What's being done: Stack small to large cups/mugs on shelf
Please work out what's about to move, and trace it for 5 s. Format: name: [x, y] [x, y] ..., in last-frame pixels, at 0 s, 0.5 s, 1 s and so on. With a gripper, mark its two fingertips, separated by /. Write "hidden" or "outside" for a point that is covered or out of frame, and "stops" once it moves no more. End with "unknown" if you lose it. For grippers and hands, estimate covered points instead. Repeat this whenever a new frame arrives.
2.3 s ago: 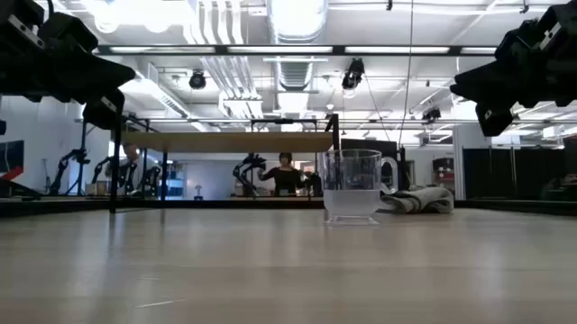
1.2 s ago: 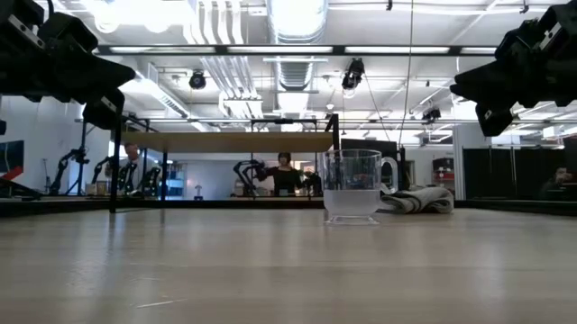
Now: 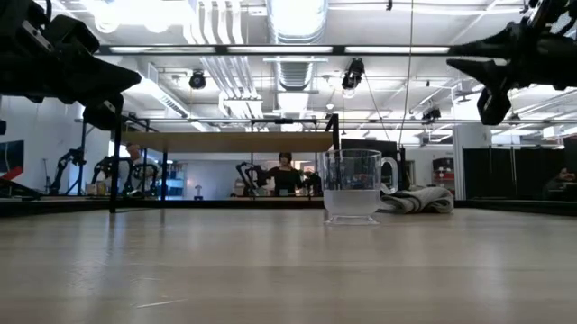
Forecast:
robot's left gripper: [138, 84]/[138, 84] [141, 61]/[141, 61] [146, 1]/[146, 1] outside outside outside outside outside outside outside outside
robot's right gripper: [449, 53]/[446, 61] [462, 9]/[458, 18] outside/[458, 3] outside outside/[393, 5] [376, 53]/[378, 60] [392, 126]/[392, 129] [387, 148]/[387, 150] [354, 136]/[357, 142] [350, 153]/[353, 157] [349, 164]/[350, 164]

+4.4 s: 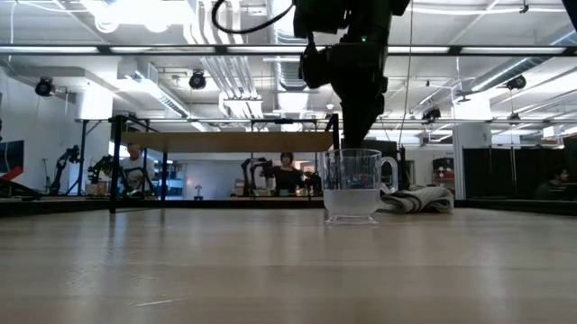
clear plastic mug: [354, 186] [353, 186] [353, 186] [352, 186] [352, 186] [350, 186] [335, 162] [290, 48] [304, 86] [305, 103] [303, 111]
robot's right gripper: [350, 145]/[352, 150] [350, 171]/[351, 171] [312, 77]/[312, 77] [346, 104]/[346, 107] [340, 145]/[342, 148] [348, 161]/[349, 163] [337, 142]/[337, 142] [302, 36]/[302, 36] [314, 72]/[314, 72] [311, 89]/[311, 89] [308, 95]/[308, 95]

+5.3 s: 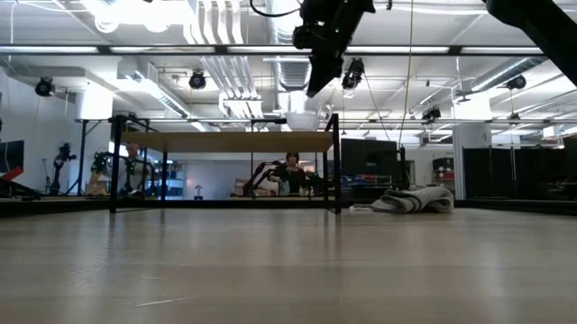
gray mug: hidden hidden hidden hidden hidden hidden hidden hidden hidden [463, 99] [406, 67]
robot's right gripper: [308, 95]/[309, 96] [298, 81]/[300, 83] [315, 54]/[316, 56] [335, 39]/[335, 39] outside outside outside outside outside outside outside

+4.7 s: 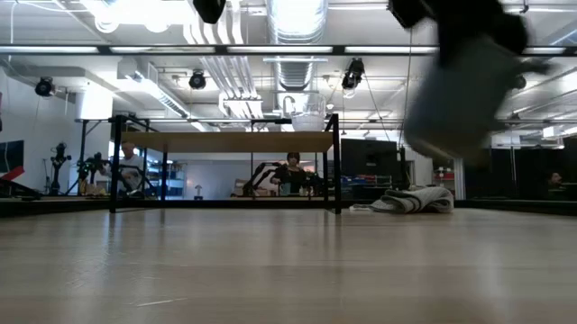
gray mug: [463, 99] [368, 46] [284, 4] [250, 5] [254, 9] [255, 15] stops
robot's left gripper: outside outside outside outside [227, 7]/[229, 6] [244, 19]/[245, 20] [260, 23]/[261, 27] [255, 19]/[257, 23] stops
robot's right gripper: [444, 71]/[444, 71] outside outside outside outside outside stops

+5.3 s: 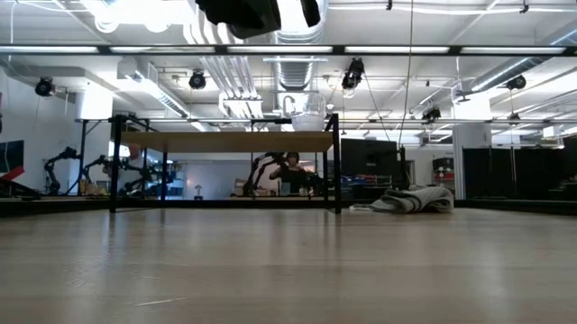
gray mug: [251, 12] [250, 10] [247, 12] [245, 15] [246, 20] [260, 24] [250, 52] [240, 76] [241, 94] [247, 103] [252, 108]
robot's left gripper: [254, 20]/[257, 23] [255, 21]/[256, 22] [255, 22]/[255, 22] [253, 21]/[253, 21] [250, 6]/[250, 6] outside [244, 18]/[244, 18] [225, 41]/[225, 40] [240, 62]/[240, 62] [247, 73]/[247, 73] [254, 76]/[254, 76]

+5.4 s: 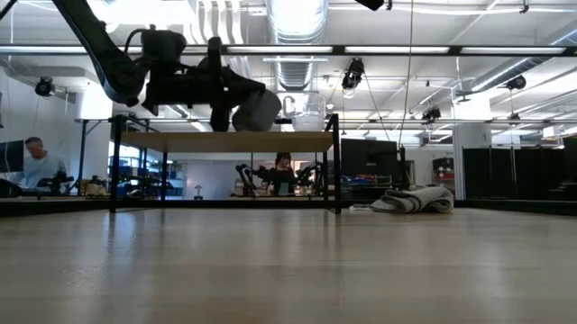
robot's left gripper: [262, 87]/[262, 87] [260, 86]/[260, 86] [259, 93]/[259, 89] [258, 88]/[257, 80] [257, 87]/[256, 79] [258, 92]/[258, 84] [254, 95]/[255, 87] [236, 87]/[237, 79] [218, 75]/[220, 67] [166, 50]/[167, 42] [89, 27]/[87, 14]
robot's right gripper: outside outside outside outside outside outside outside outside outside outside outside/[323, 2]

